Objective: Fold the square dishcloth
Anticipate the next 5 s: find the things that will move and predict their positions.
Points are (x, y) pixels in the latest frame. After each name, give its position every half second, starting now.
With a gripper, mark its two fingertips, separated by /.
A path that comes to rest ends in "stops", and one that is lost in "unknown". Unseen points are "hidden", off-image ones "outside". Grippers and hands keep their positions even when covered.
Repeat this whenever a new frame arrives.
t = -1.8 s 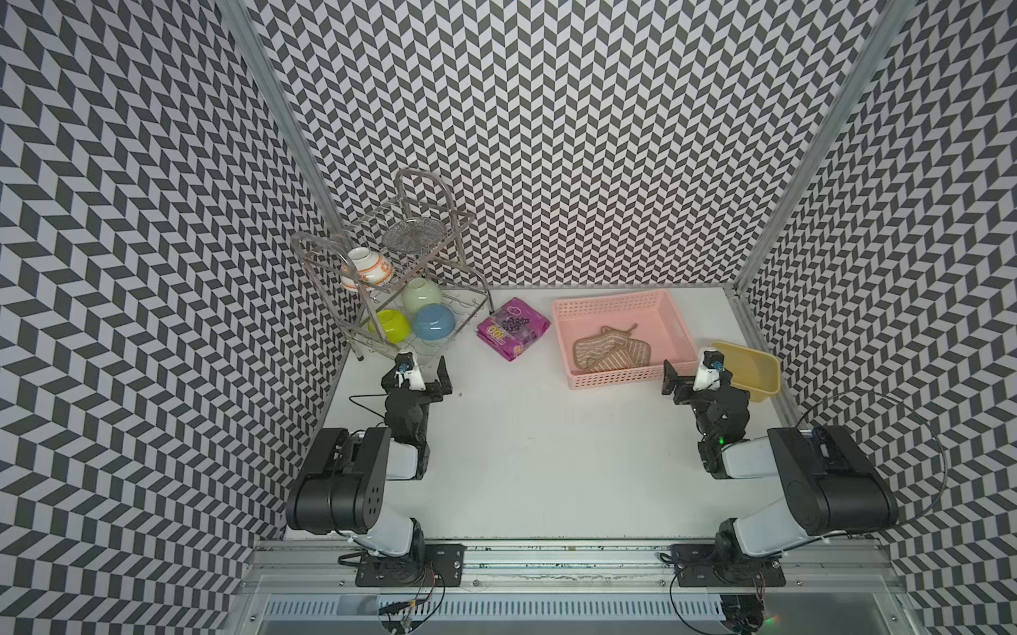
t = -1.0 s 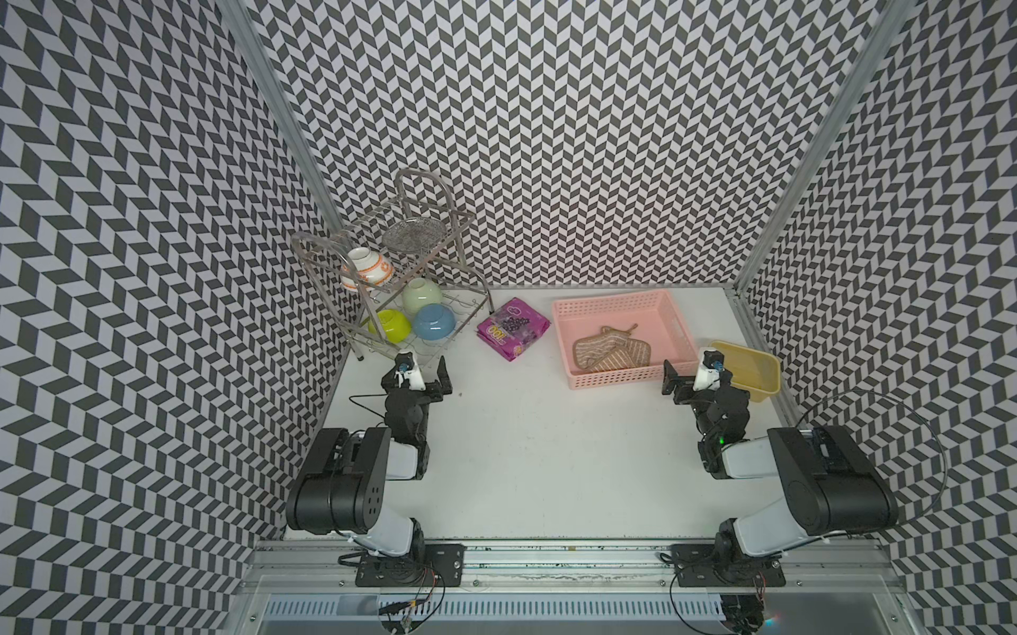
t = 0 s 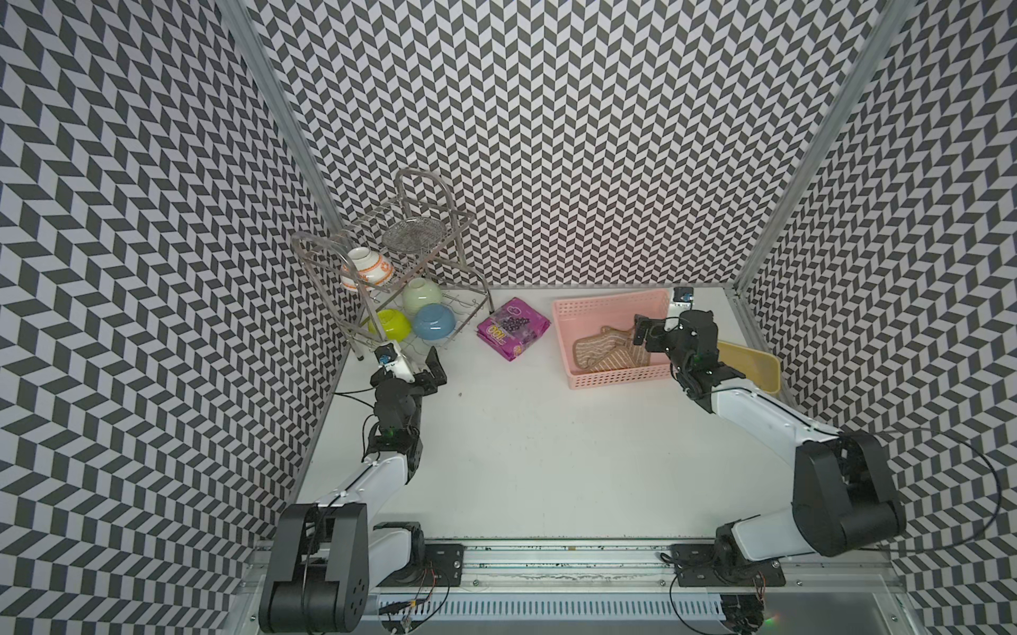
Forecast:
brown striped dishcloth: (610, 351) (609, 351) (609, 350) (616, 343) (625, 333) (564, 365) (519, 422) (525, 427) (531, 432) (536, 437) (539, 440)
robot's left gripper: (392, 361)/(432, 349) (393, 362)/(432, 351) (391, 362)/(431, 350) (389, 363)/(429, 350) (390, 362)/(429, 349) (382, 365)/(422, 349) (361, 377)/(396, 349) (379, 375)/(413, 349) (447, 389)/(482, 375) (470, 429)/(507, 420) (478, 433)/(502, 427)
robot's right gripper: (636, 317)/(675, 318) (611, 334)/(643, 332) (615, 351)/(632, 349) (627, 313)/(628, 313) (606, 268)/(607, 268) (526, 309)/(527, 308) (499, 441)/(503, 437) (518, 478)/(537, 456) (546, 453)/(564, 442) (556, 464)/(571, 456) (571, 465)/(581, 461)

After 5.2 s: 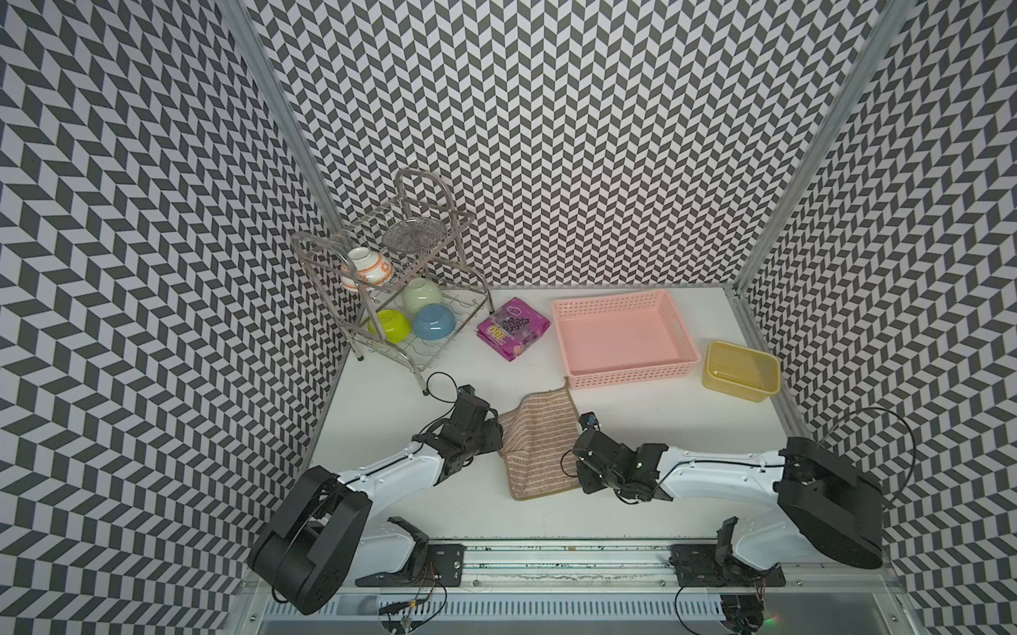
robot's left gripper: (479, 435)/(501, 430) (484, 431)/(494, 429) (486, 410)/(487, 409) (481, 409)/(489, 407) (470, 405)/(481, 402) (477, 404)/(482, 403) (483, 403)/(484, 402) (482, 403)/(483, 403) (482, 403)/(484, 403) (504, 404)/(505, 404) (512, 391)/(521, 389)
robot's right gripper: (580, 469)/(590, 466) (588, 462)/(602, 459) (584, 401)/(597, 401) (570, 380)/(586, 379) (561, 379)/(576, 377) (571, 405)/(578, 404) (583, 423)/(593, 422) (566, 406)/(576, 405) (583, 413)/(585, 413) (601, 419)/(605, 419) (615, 398)/(629, 399)

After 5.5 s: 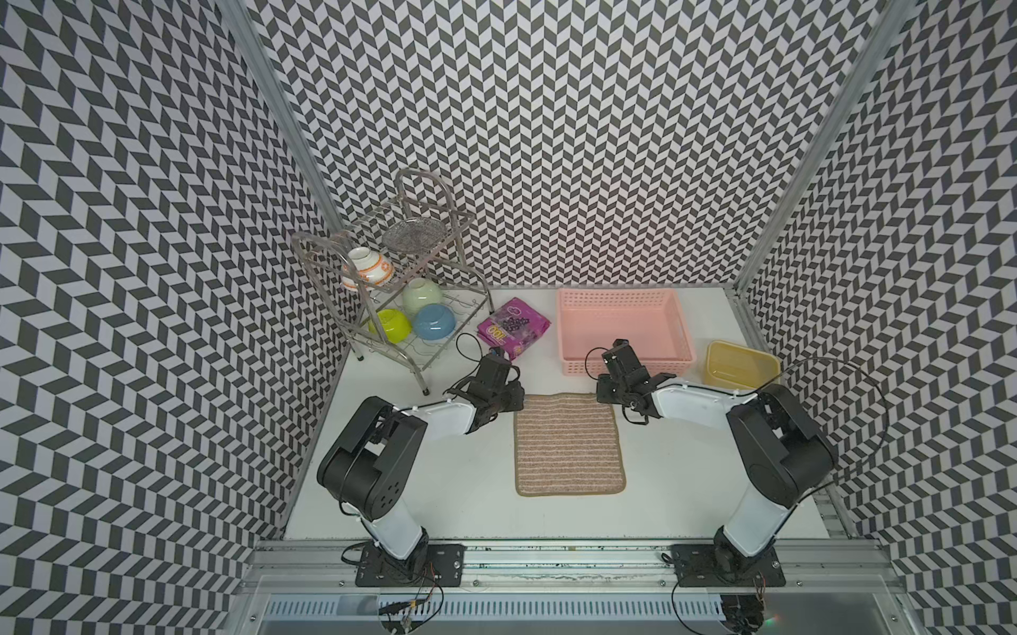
brown striped dishcloth: (569, 444) (569, 444) (569, 444) (569, 444) (566, 443) (572, 443) (583, 438) (581, 429) (578, 419) (578, 432) (578, 441)
robot's left gripper: (510, 393)/(523, 392) (512, 398)/(522, 397) (511, 399)/(523, 398) (511, 400)/(524, 400) (514, 399)/(515, 399) (517, 403)/(519, 403) (529, 395)/(530, 395) (528, 386)/(530, 386) (532, 376)/(533, 376) (526, 398)/(527, 398) (526, 411)/(527, 411)
robot's right gripper: (601, 385)/(615, 386) (600, 382)/(612, 383) (603, 383)/(609, 383) (603, 383)/(610, 383) (604, 382)/(608, 383) (612, 375)/(613, 375) (622, 368)/(623, 369) (628, 368)/(629, 368) (627, 366)/(628, 366) (630, 384)/(631, 384) (634, 410)/(634, 410)

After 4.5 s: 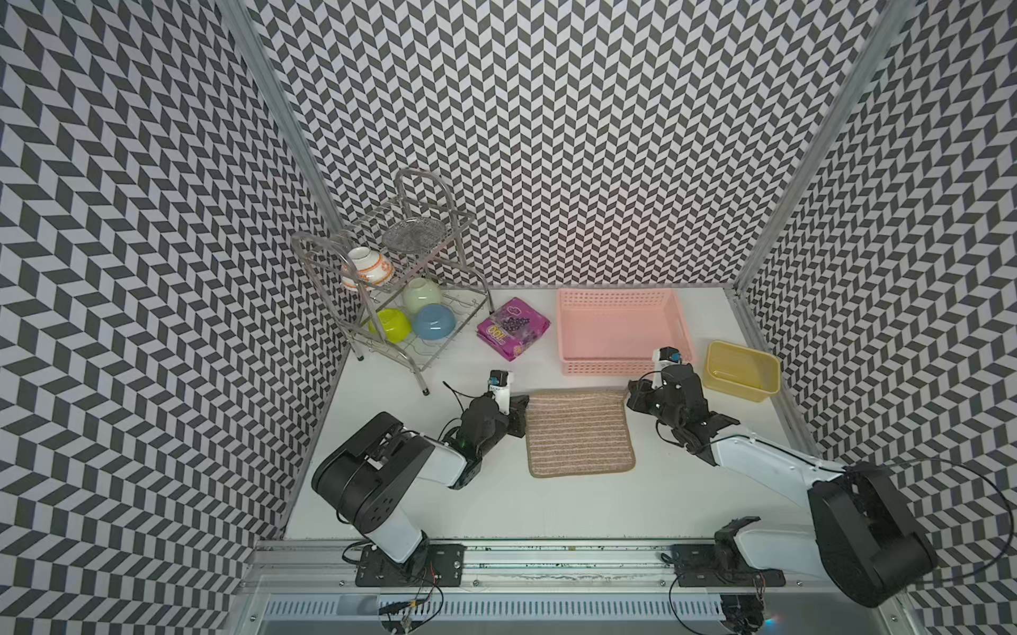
brown striped dishcloth: (578, 432) (578, 441) stops
robot's left gripper: (526, 398)/(527, 398) (526, 411)/(527, 411) (531, 428)/(532, 429) (534, 445)/(535, 445) (531, 448)/(532, 449) (532, 458)/(533, 458) (522, 458)/(540, 465) (525, 463)/(542, 463) (521, 472)/(540, 471) (526, 480)/(539, 479) (525, 460)/(528, 459)
robot's right gripper: (630, 384)/(631, 384) (634, 410)/(634, 410) (635, 419)/(636, 419) (635, 427)/(636, 427) (634, 437)/(635, 437) (632, 444)/(633, 444) (630, 444)/(638, 445) (629, 444)/(643, 447) (625, 438)/(645, 443) (623, 444)/(642, 448) (622, 451)/(637, 454)

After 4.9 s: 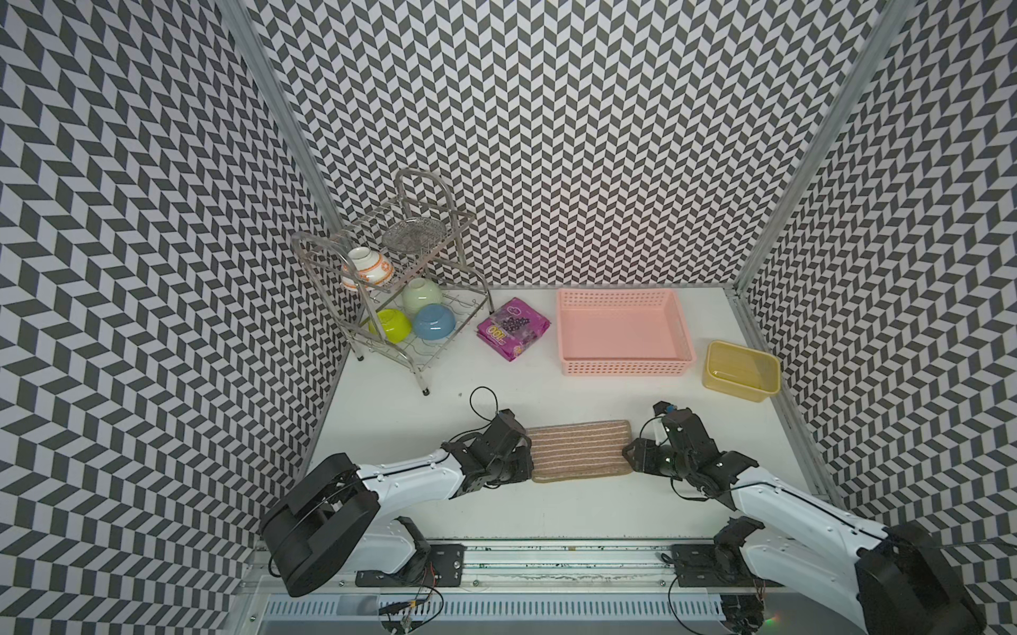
robot's left gripper: (527, 466)/(531, 466) (511, 438)/(521, 436) (512, 440)/(522, 437) (515, 445)/(525, 443) (517, 445)/(524, 444) (520, 446)/(521, 445) (521, 438)/(522, 438) (522, 450)/(523, 450) (527, 462)/(528, 462) (526, 465)/(528, 465) (513, 459)/(526, 456)
robot's right gripper: (622, 453)/(638, 456) (617, 433)/(630, 436) (619, 431)/(638, 435) (619, 454)/(637, 459) (619, 461)/(628, 463) (623, 458)/(624, 459) (626, 452)/(627, 453) (629, 453)/(630, 453) (629, 455)/(630, 455) (630, 460)/(632, 460) (631, 451)/(641, 454)

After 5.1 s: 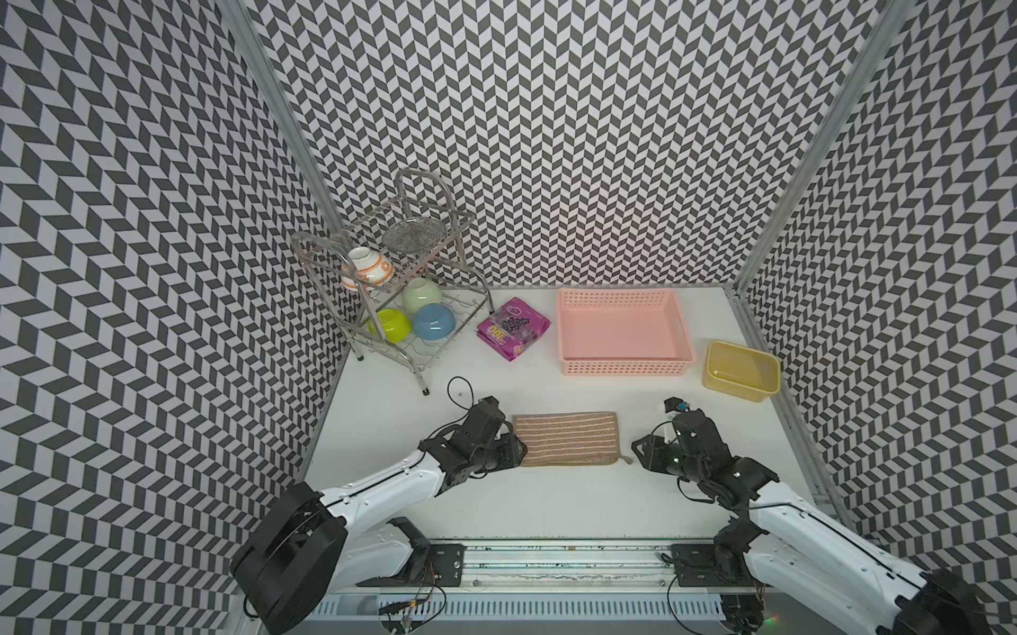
robot's left gripper: (512, 454)/(526, 451) (521, 437)/(533, 434) (526, 449)/(537, 447) (525, 446)/(535, 445) (527, 443)/(537, 441) (527, 442)/(537, 441) (531, 437)/(540, 436) (533, 431)/(544, 430) (535, 402)/(545, 400) stops
robot's right gripper: (632, 446)/(642, 448) (606, 455)/(612, 454) (601, 459)/(606, 458) (609, 461)/(613, 461) (602, 444)/(607, 444) (601, 454)/(606, 454) (611, 445)/(617, 445) (624, 431)/(631, 432) (606, 389)/(612, 390) (589, 398)/(594, 399) (594, 401)/(598, 402)

